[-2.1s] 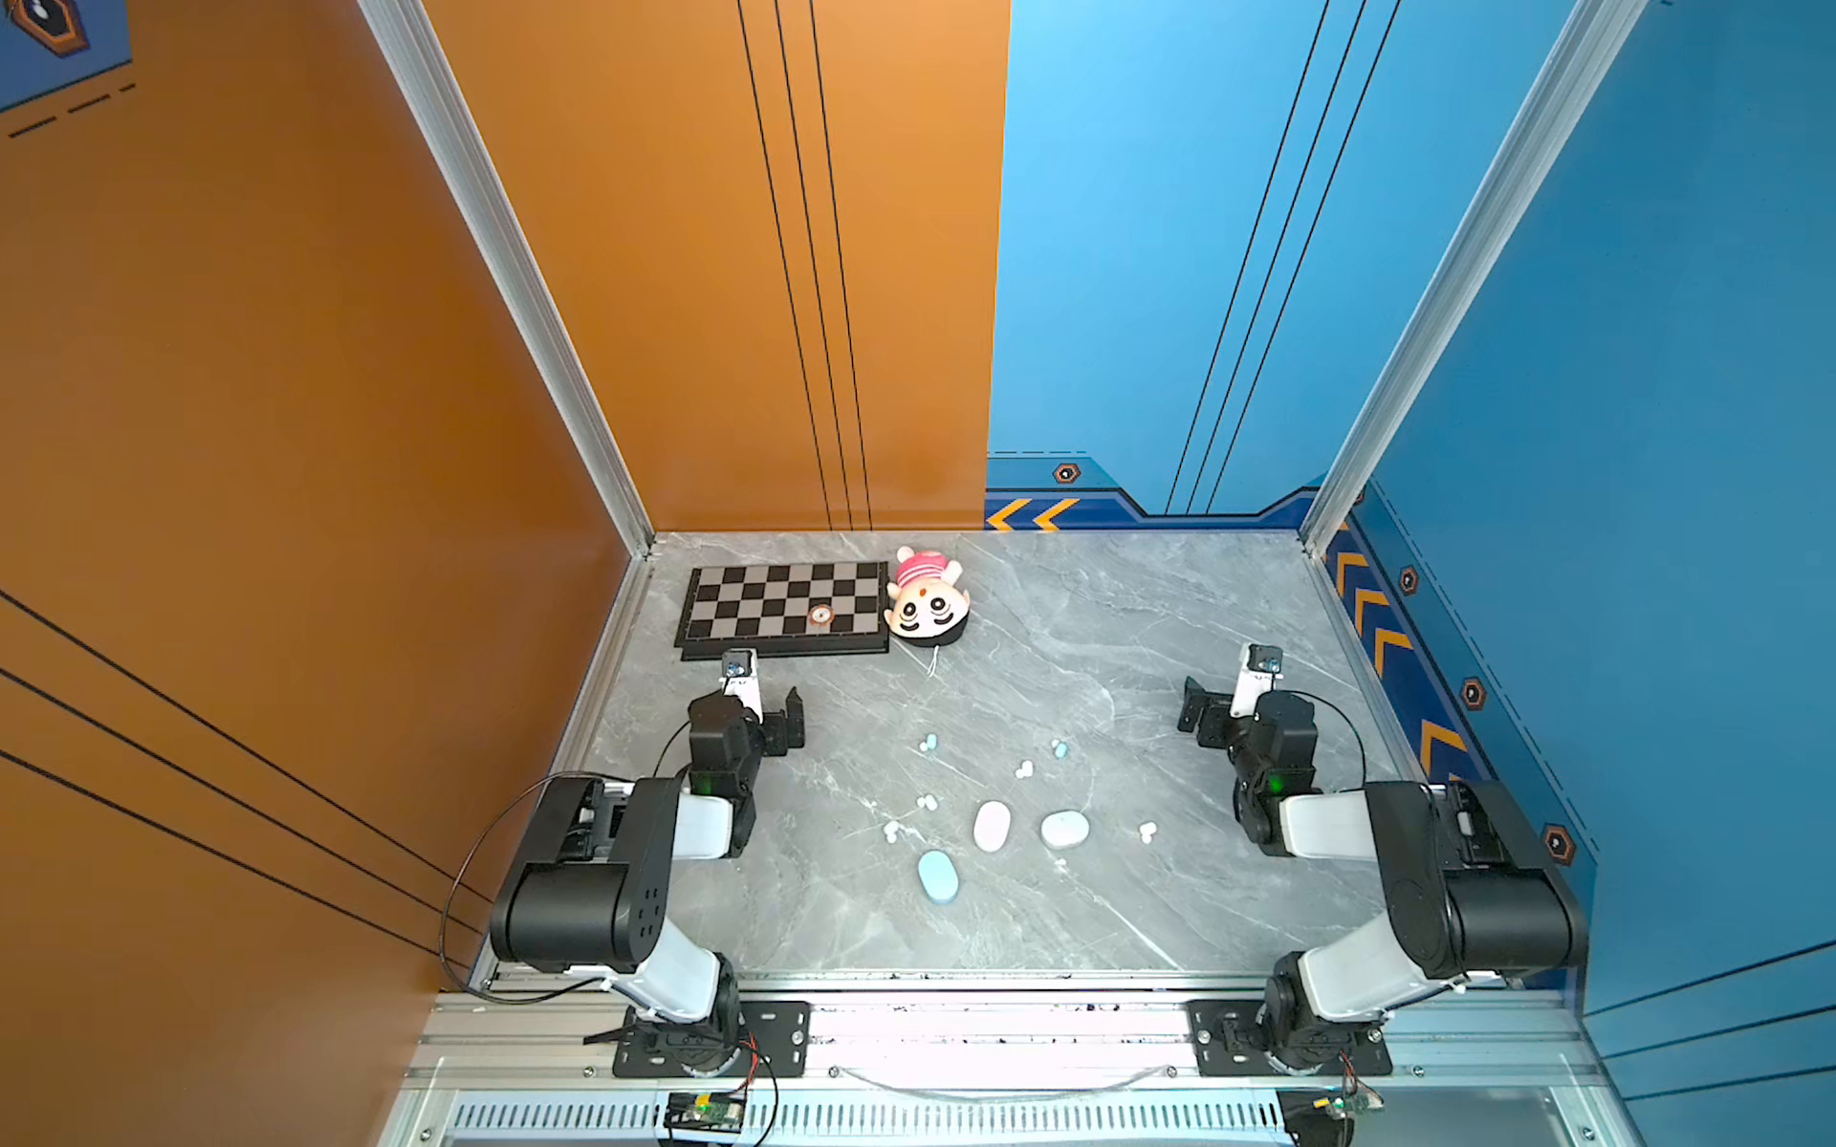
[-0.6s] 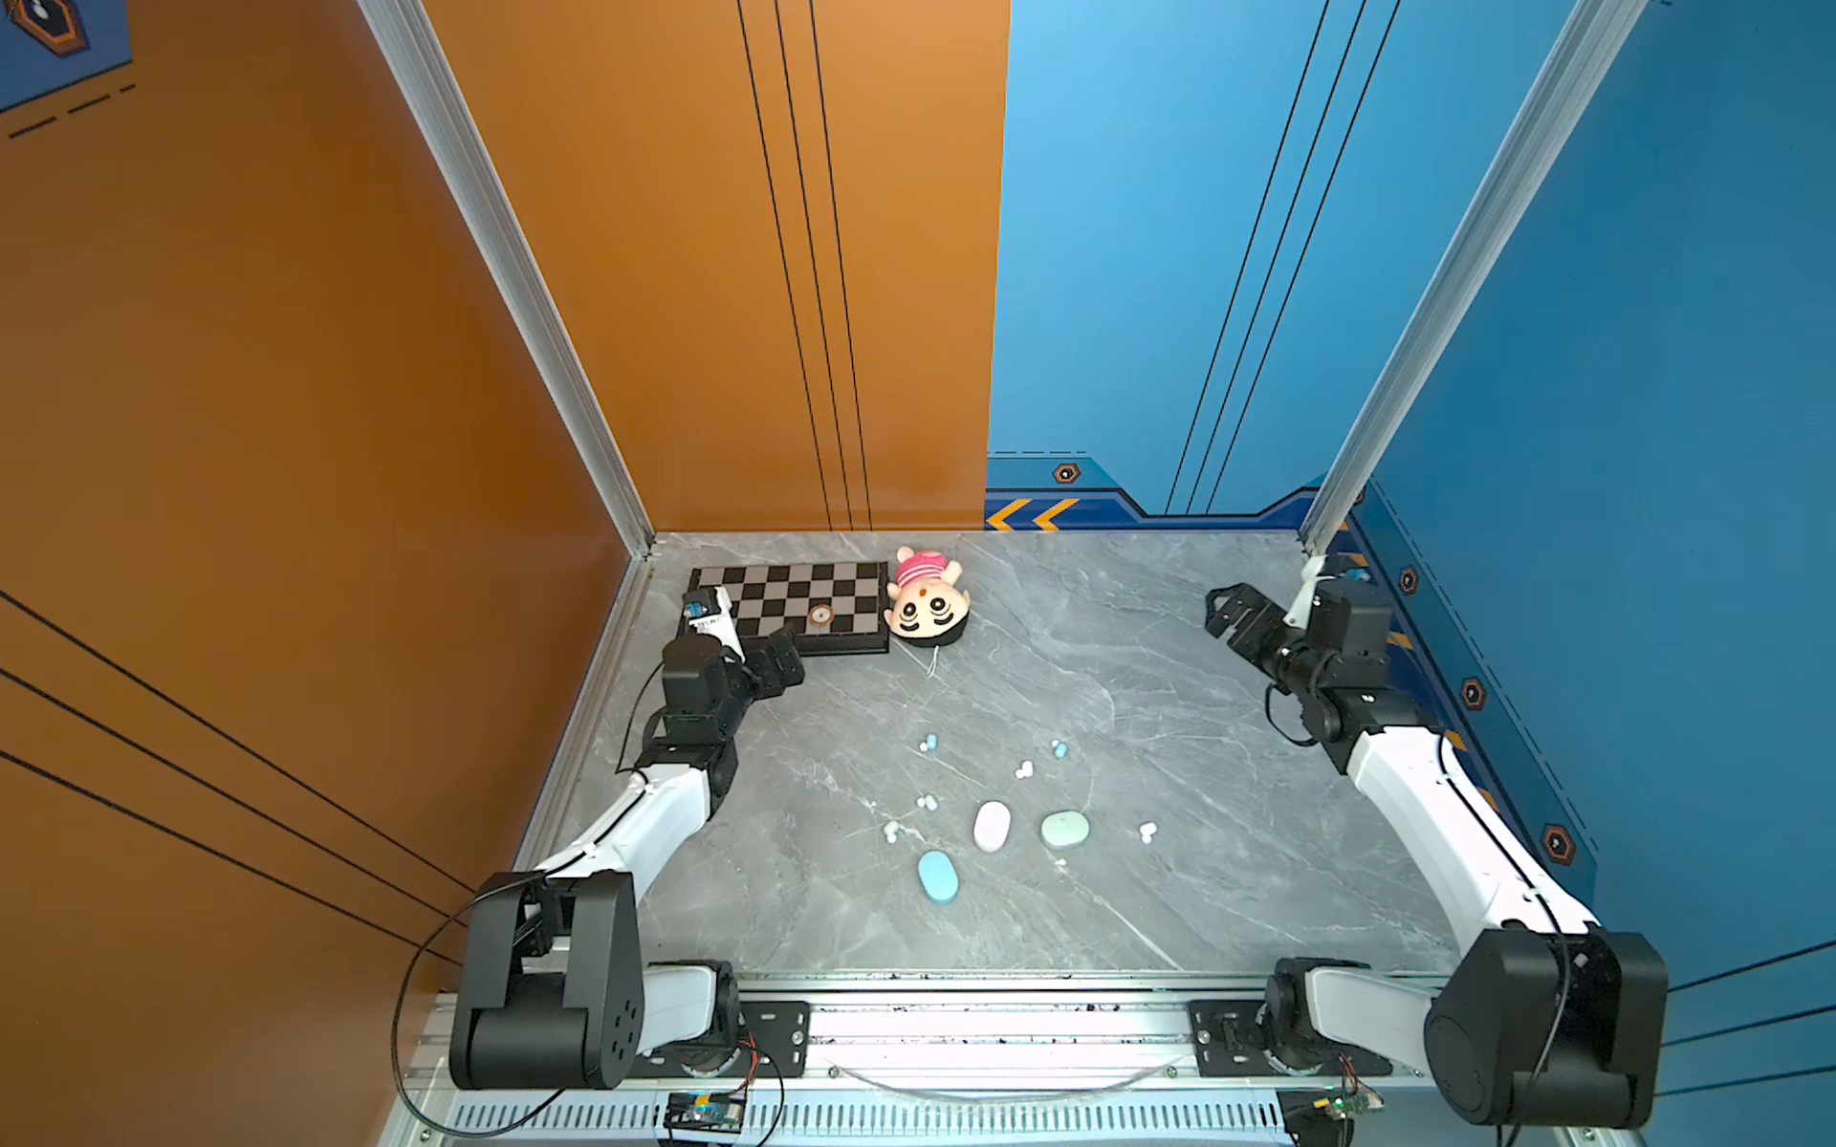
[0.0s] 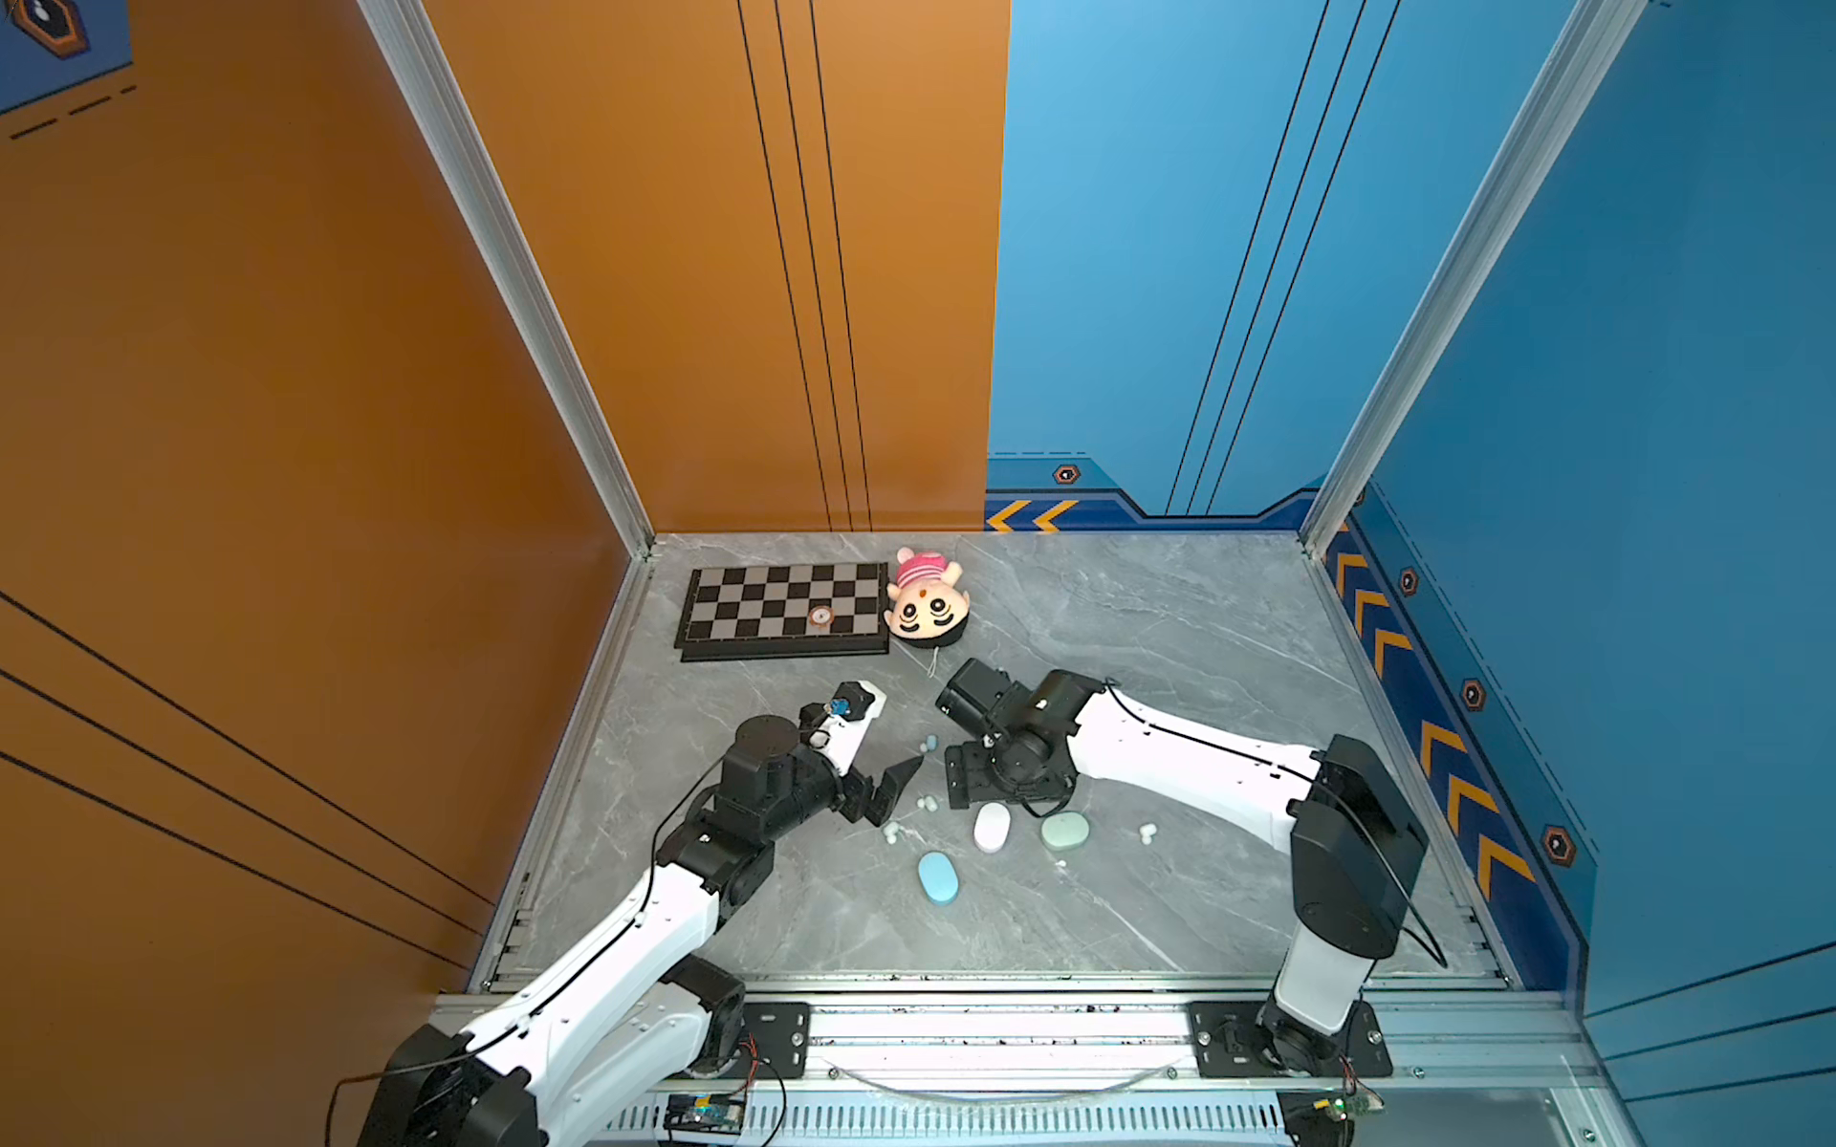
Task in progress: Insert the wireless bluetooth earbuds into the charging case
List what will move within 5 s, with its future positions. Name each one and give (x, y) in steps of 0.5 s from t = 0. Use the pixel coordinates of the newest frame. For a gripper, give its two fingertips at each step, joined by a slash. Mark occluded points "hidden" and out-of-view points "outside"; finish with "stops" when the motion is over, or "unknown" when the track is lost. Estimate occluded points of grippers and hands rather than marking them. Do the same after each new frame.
white charging case: (993, 826) (993, 826) (993, 826) (993, 826) hidden (995, 736) (997, 731) (1001, 728) (1001, 726) (1007, 716) (1013, 705)
robot's left gripper: (863, 710)/(919, 758) (856, 718)/(910, 772) (854, 718)/(909, 772) (850, 724)/(906, 777) (841, 711)/(902, 745) (878, 708)/(929, 732) (922, 730)/(963, 726) (962, 731)/(990, 725) (988, 728)/(999, 726) (1001, 722)/(1012, 714) (1013, 712)/(1022, 700)
robot's right gripper: (960, 789)/(1027, 785) (964, 828)/(1019, 824) (971, 835)/(1013, 833) (979, 830)/(1009, 828) (992, 761)/(1017, 749) (1003, 761)/(1021, 742) (1004, 748)/(1021, 726) (994, 746)/(1011, 723) (989, 747)/(1007, 724) (996, 737)/(1037, 695) (1032, 711)/(1069, 683)

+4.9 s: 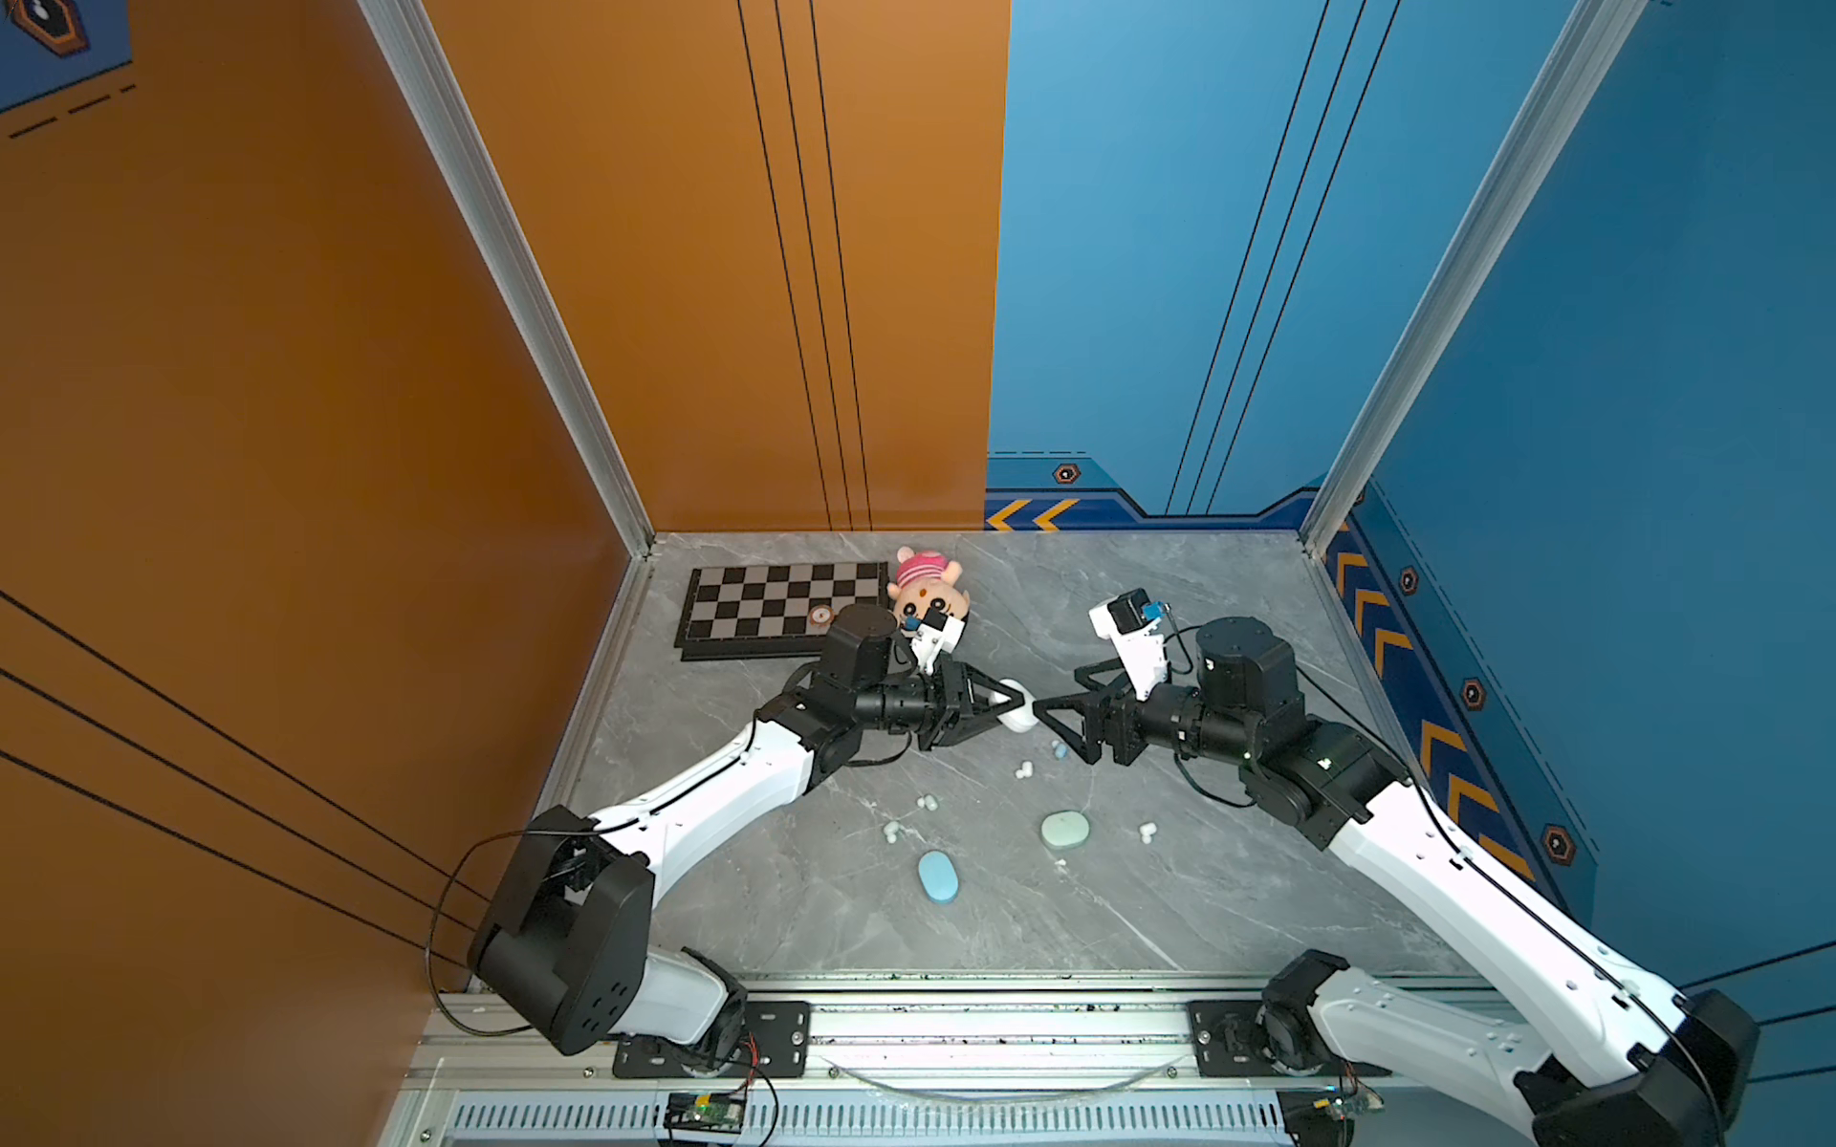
white charging case: (1013, 705) (1013, 703) (1013, 705) (1010, 705) (1010, 705) (1010, 707) (1025, 704) (1031, 711) (1028, 729) (1022, 755) (1024, 760)
robot's left gripper: (1013, 711)/(1022, 700) (1012, 712)/(1020, 699) (1009, 713)/(1018, 700) (1008, 715)/(1016, 702) (1007, 716)/(1015, 703) (1007, 715)/(1017, 699) (970, 694)/(989, 668) (936, 713)/(963, 750) (993, 740)/(1008, 793) (1008, 738)/(1019, 787) (1021, 749)/(1026, 786)
robot's right gripper: (1035, 707)/(1073, 677) (1013, 724)/(1041, 703) (1006, 719)/(1028, 702) (1004, 719)/(1023, 705) (1002, 721)/(1021, 705) (1003, 717)/(1021, 704) (1029, 716)/(1044, 705) (1041, 712)/(1051, 700) (1041, 733)/(1048, 718) (1035, 764)/(1040, 746) (1036, 771)/(1040, 752)

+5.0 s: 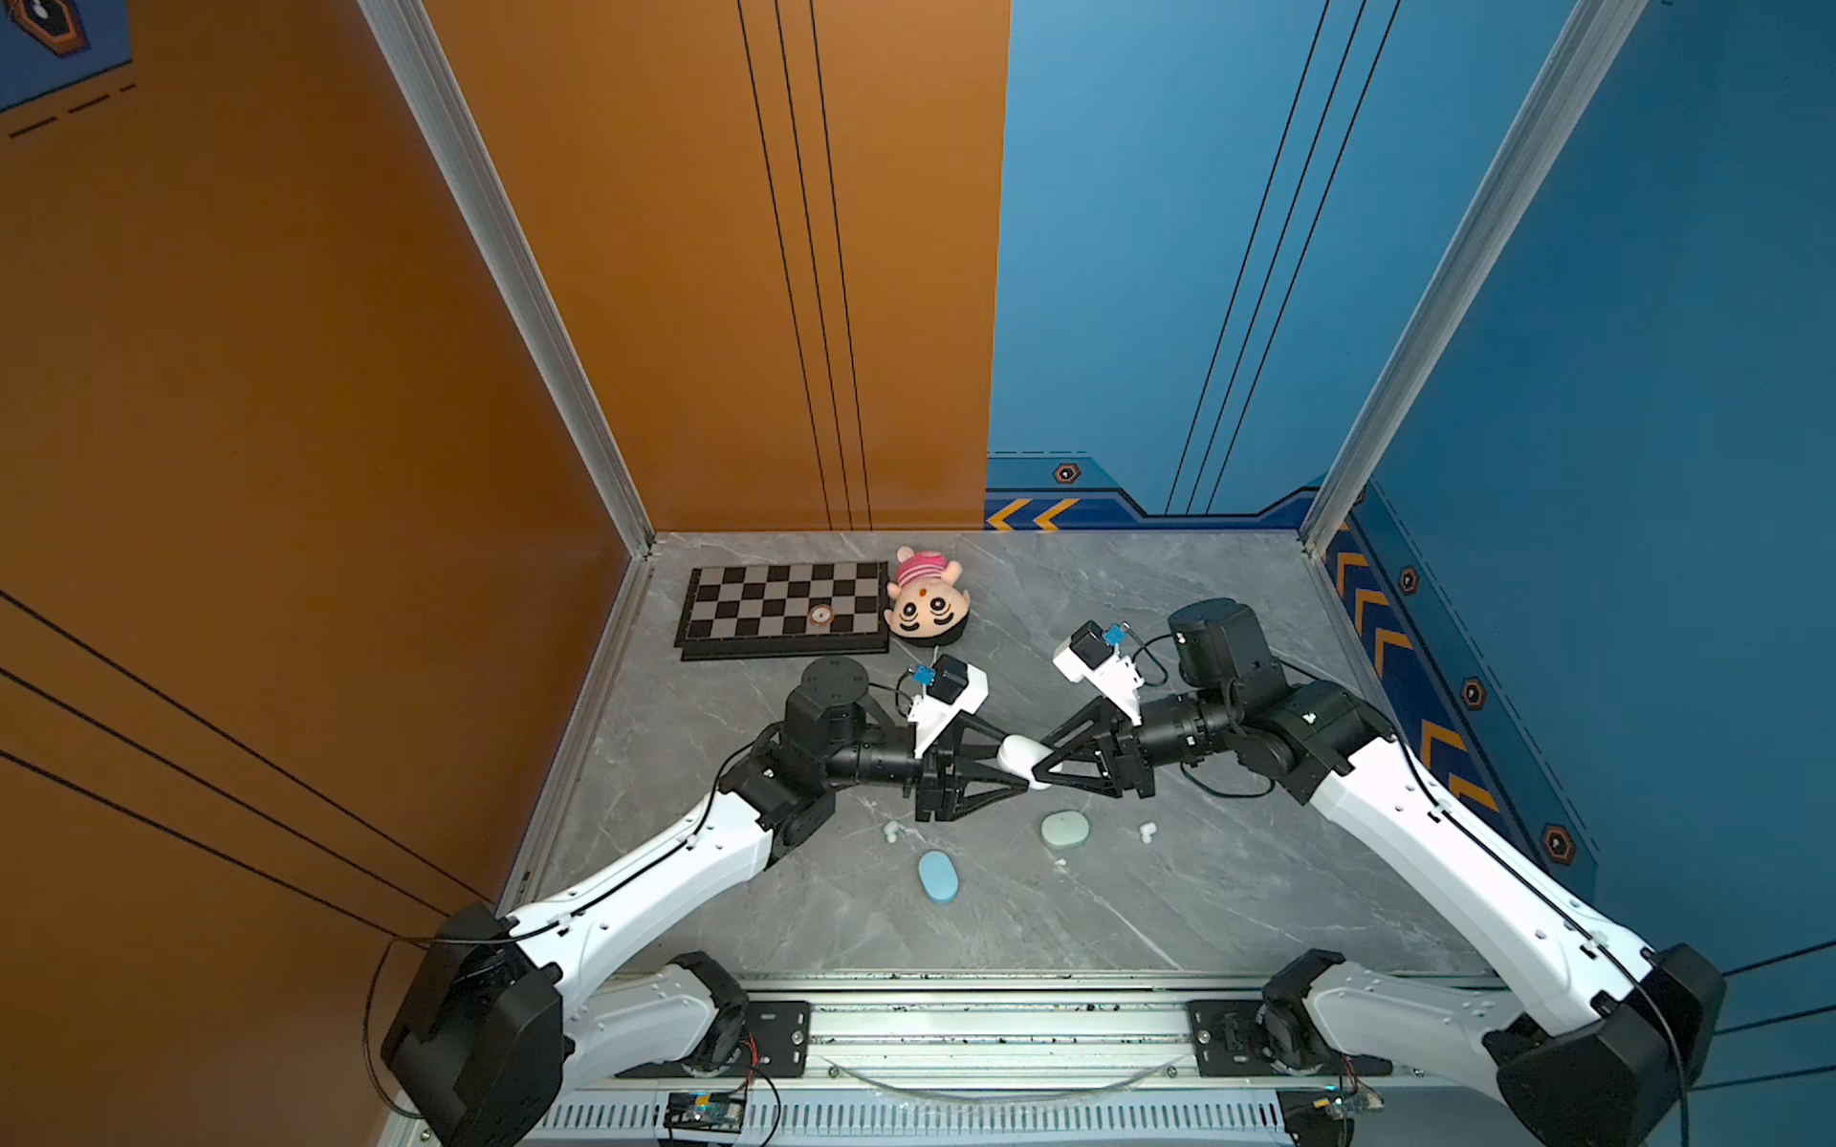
white charging case: (1024, 760) (1024, 762) (1026, 755) (1027, 750) (1027, 748) (1027, 746) (1027, 743) (1023, 738) (1018, 734) stops
robot's right gripper: (1036, 771)/(1040, 752) (1035, 775)/(1039, 755) (1034, 773)/(1039, 751) (1032, 770)/(1044, 734) (1037, 751)/(1054, 716) (1037, 730)/(1057, 696) (1039, 752)/(1058, 714) (1030, 747)/(1049, 710) (1029, 733)/(1051, 697) (1037, 708)/(1063, 678) (1038, 712)/(1047, 699)

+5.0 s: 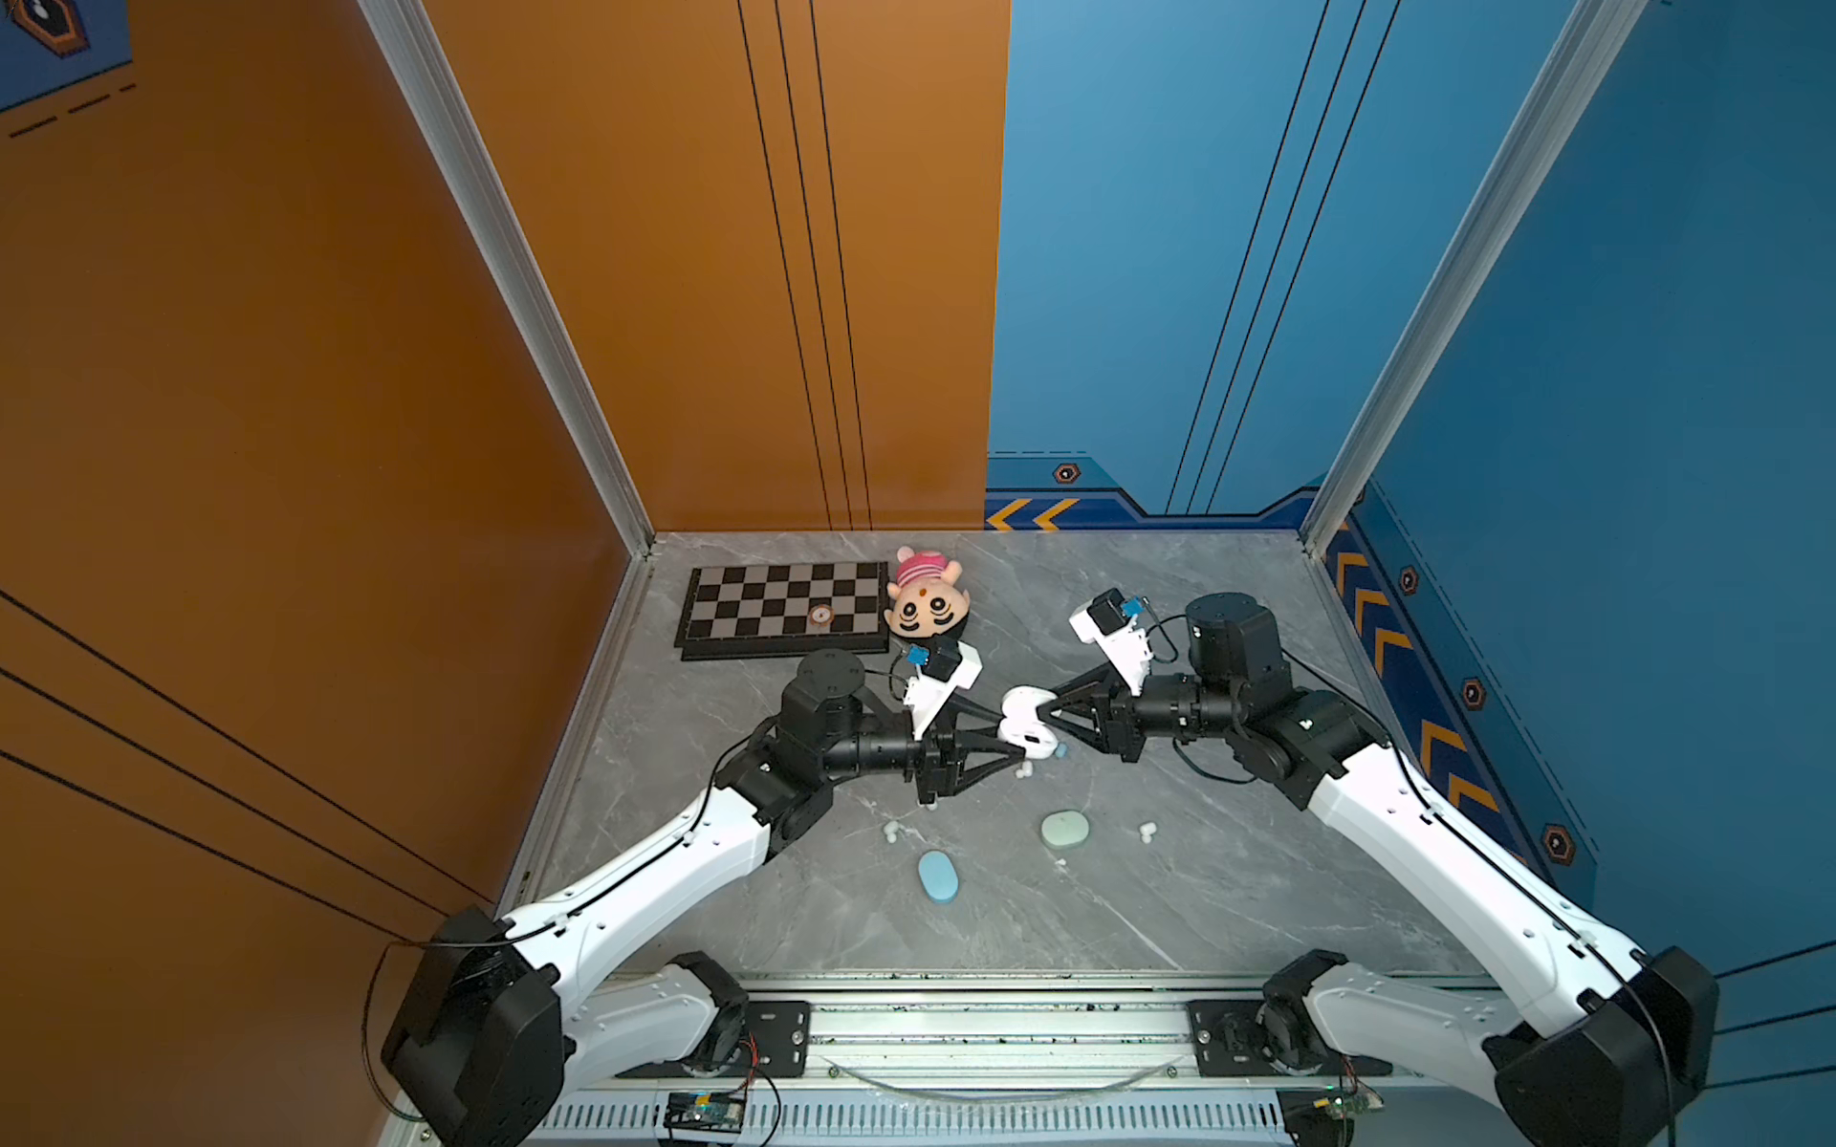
white charging case: (1027, 723) (1030, 727) (1033, 731) (1036, 734) (1035, 732) (1030, 723) (971, 713) (940, 720) stops
robot's left gripper: (1014, 728)/(1023, 754) (1015, 721)/(1027, 756) (991, 683)/(1018, 742) (1002, 676)/(1022, 721) (1028, 703)/(1031, 711) (1020, 695)/(1023, 702) (953, 690)/(958, 695) (915, 701)/(921, 706) stops
robot's right gripper: (1038, 712)/(1047, 699) (1044, 706)/(1047, 703) (1061, 698)/(1064, 693) (1051, 714)/(1053, 709) (1052, 714)/(1054, 709) (1044, 720)/(1064, 690) (1093, 654)/(1126, 653) (1031, 752)/(1063, 761) (1013, 764)/(1036, 768) stops

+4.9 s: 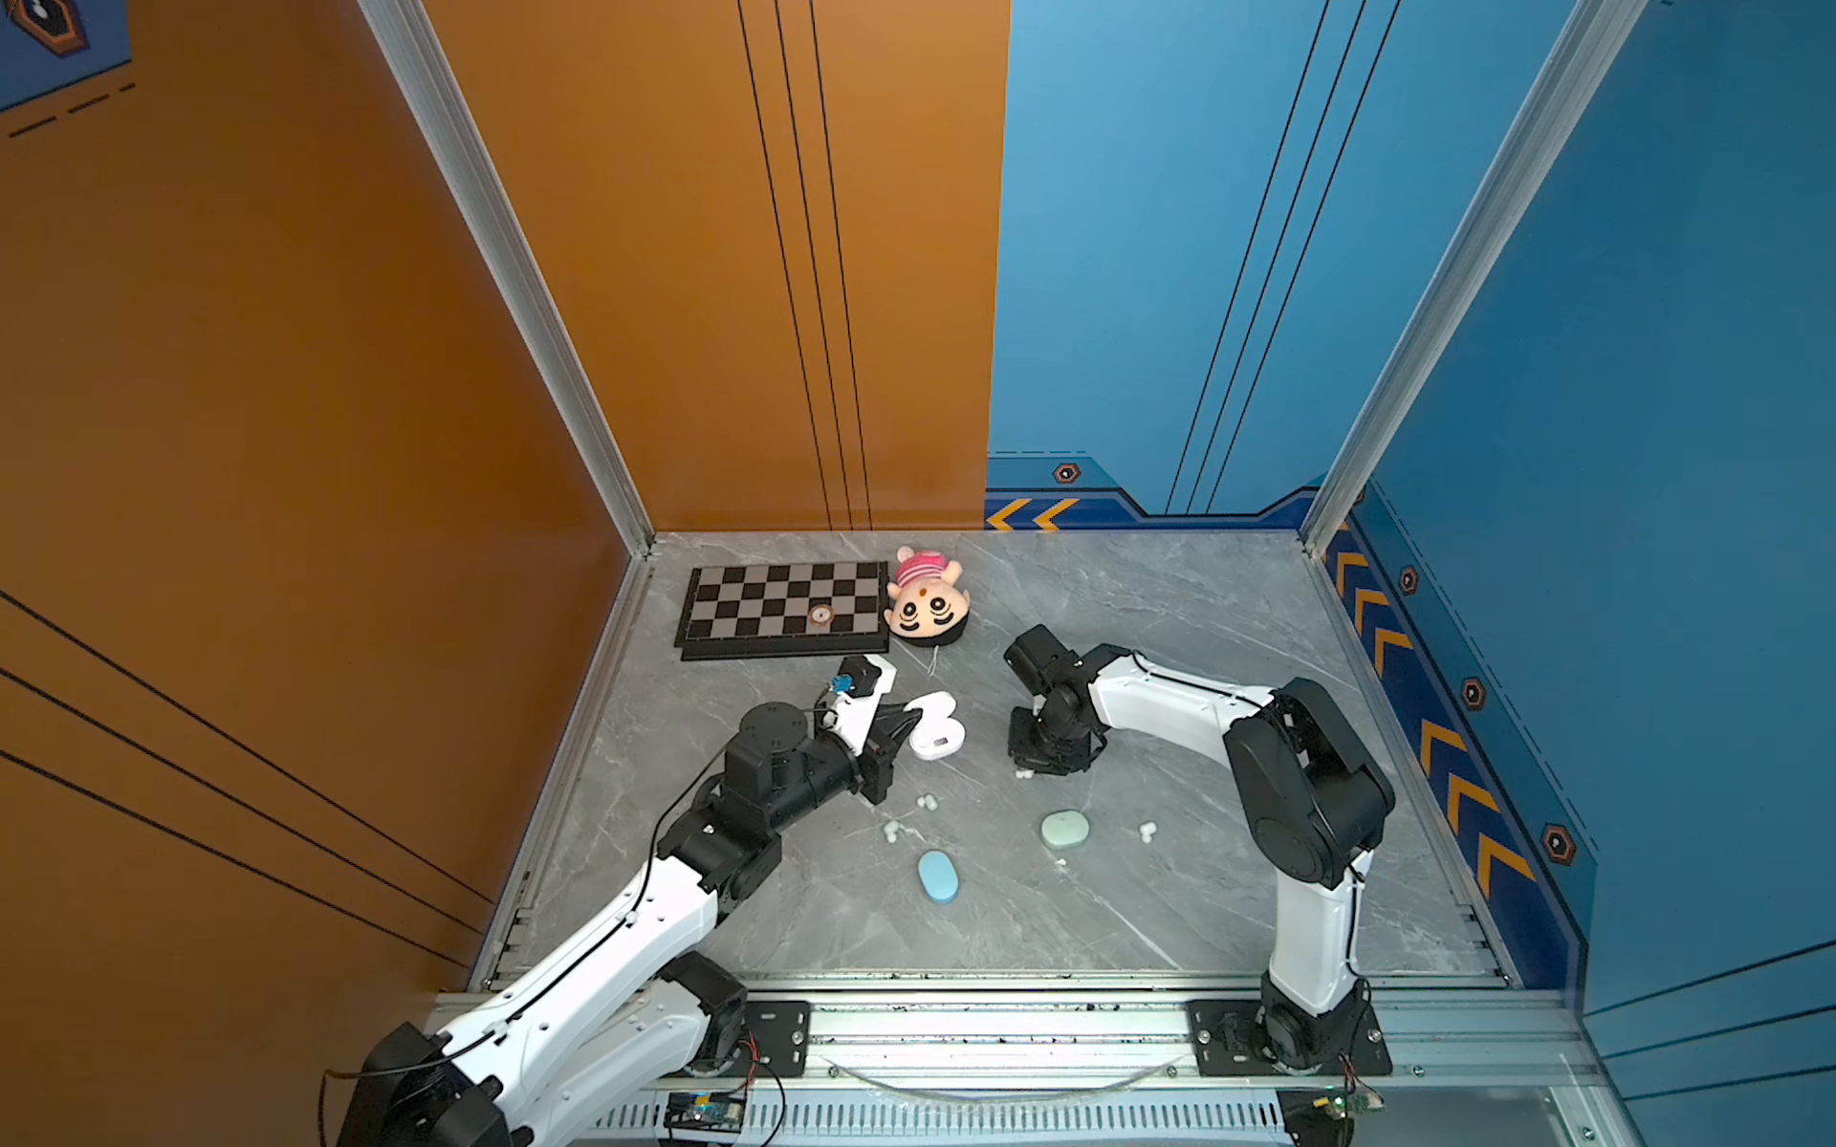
white charging case: (932, 725) (934, 728) (949, 724) (973, 717) (990, 708) stops
first white earbud: (1024, 768) (1024, 768) (1027, 756) (1033, 734) (1015, 708) (1001, 708) hidden hidden hidden (1004, 711) (1006, 711)
robot's left gripper: (913, 708)/(919, 712) (915, 709)/(920, 713) (928, 717)/(933, 721) (959, 702)/(964, 706) (976, 692)/(981, 697) stops
robot's right gripper: (1021, 766)/(1035, 769) (1022, 764)/(1031, 766) (1029, 751)/(1037, 752) (1033, 725)/(1041, 727) (1016, 702)/(1024, 704) (998, 700)/(1006, 701) (987, 702)/(996, 703) (988, 701)/(997, 701) (983, 703)/(1004, 703) (986, 692)/(1010, 693) (1004, 672)/(1029, 675)

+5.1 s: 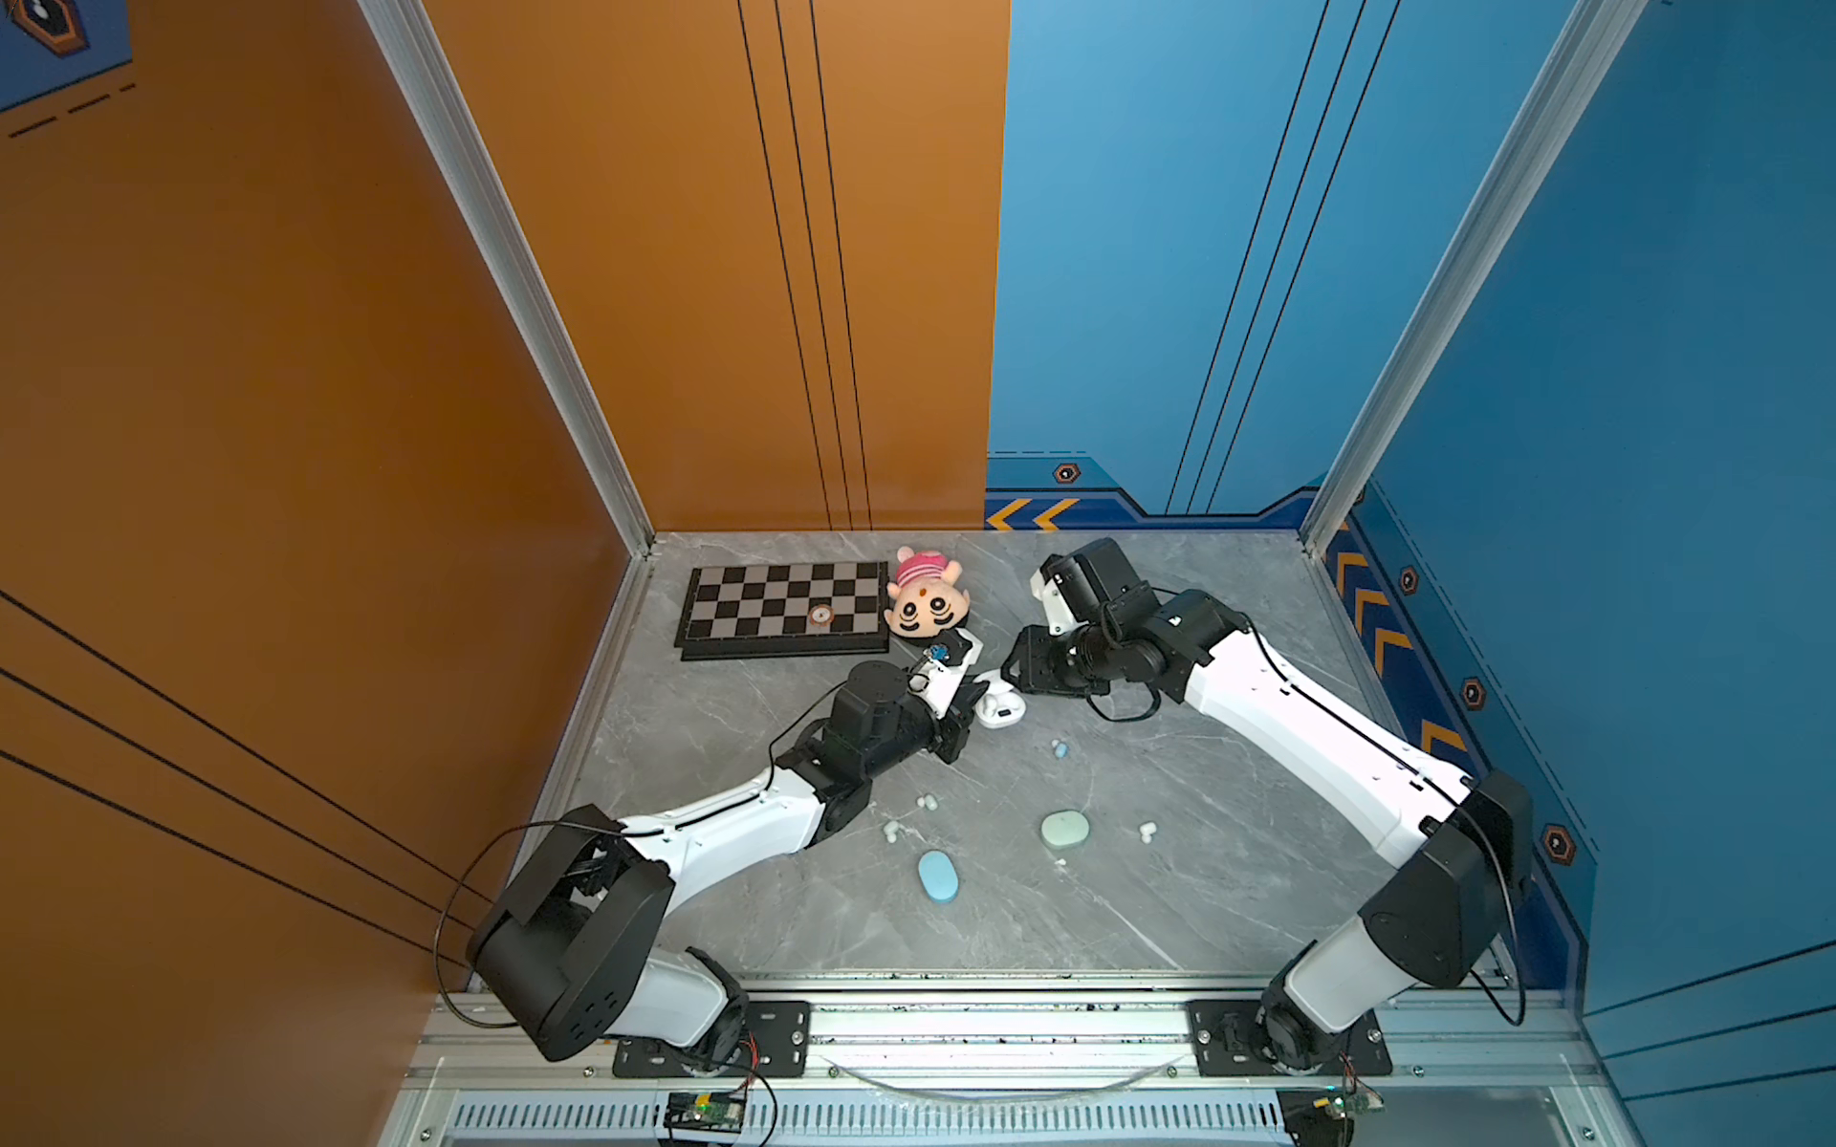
white charging case: (998, 700) (996, 694) (995, 694) (998, 689) (1010, 700) (1021, 711) (1021, 714) (1021, 714) (1021, 714) (1027, 715) (1038, 718)
first white earbud: (1007, 711) hidden hidden (1010, 700) (1021, 711) (1033, 723) (1033, 725) (1033, 725) (1033, 725) (1039, 727) (1050, 729)
second white earbud: (1147, 832) (1147, 832) (1147, 832) (1147, 832) (1147, 832) (1147, 832) (1147, 832) (1143, 828) (1137, 814) (1115, 775) (1082, 740)
robot's left gripper: (983, 681)/(988, 685) (984, 675)/(989, 679) (984, 674)/(989, 679) (984, 671)/(989, 676) (998, 681)/(1002, 686) (1009, 691)/(1014, 696) stops
robot's right gripper: (1003, 674)/(1028, 676) (995, 688)/(1013, 688) (998, 695)/(1013, 695) (1027, 667)/(1047, 669) (1140, 784)/(1170, 795) (1151, 825)/(1180, 846) (1143, 820)/(1162, 837) (1141, 818)/(1151, 827) (1138, 809)/(1145, 814) (1111, 739)/(1118, 743) (1087, 713)/(1093, 715)

